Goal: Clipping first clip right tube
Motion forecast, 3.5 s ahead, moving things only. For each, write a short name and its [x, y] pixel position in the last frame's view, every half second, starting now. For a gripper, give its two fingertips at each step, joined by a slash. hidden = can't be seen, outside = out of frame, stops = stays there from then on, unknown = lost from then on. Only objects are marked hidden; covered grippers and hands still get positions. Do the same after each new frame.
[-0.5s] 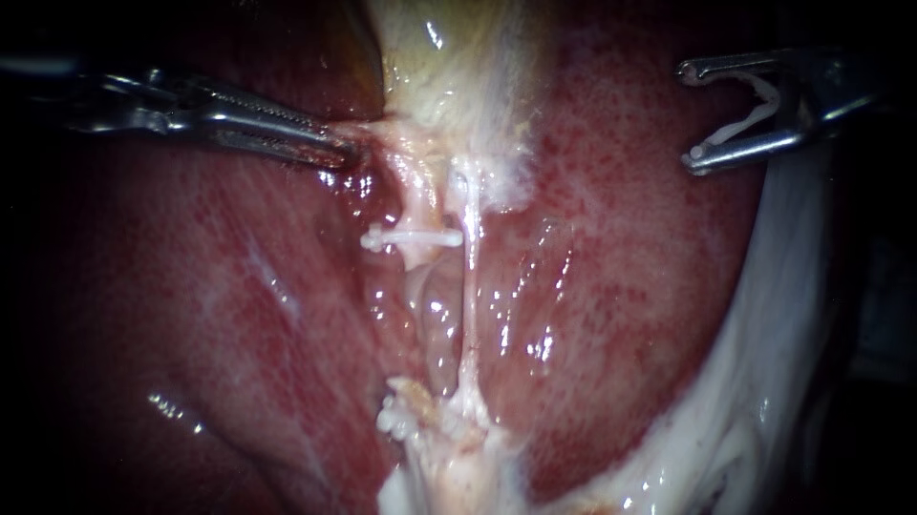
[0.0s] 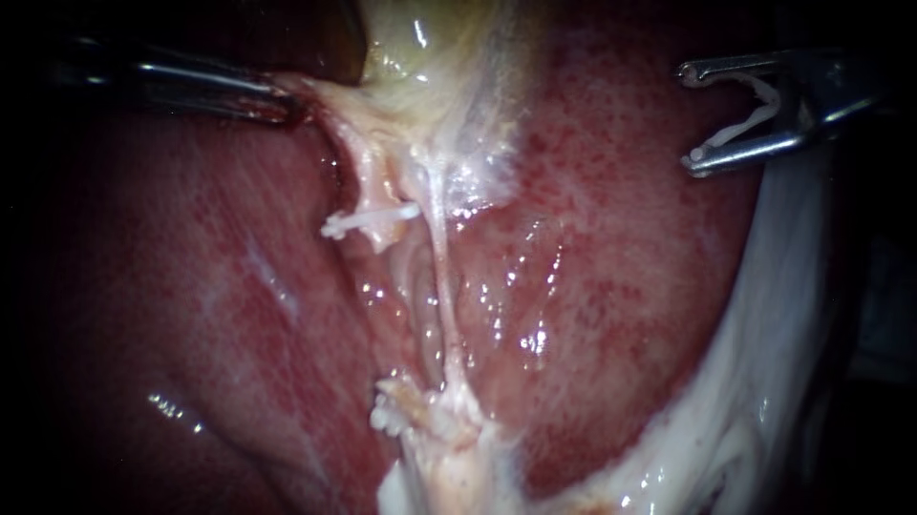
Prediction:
white surgical clip: [742, 112] [679, 179] [616, 246] [556, 297] [507, 324] [470, 347] [455, 376] [446, 374]
gallbladder with attached tubes: [436, 96] [428, 92] [421, 88] stops
left gripper: [301, 94]/[292, 119] [291, 87]/[283, 112] [282, 80]/[273, 106] [276, 77]/[269, 103] stops
right gripper: [681, 73]/[686, 167] [620, 142]/[621, 236] [559, 211]/[555, 304] [500, 266]/[496, 354] [457, 297]/[453, 379] [422, 320]/[415, 396] [397, 357]/[402, 433] [382, 356]/[391, 419]

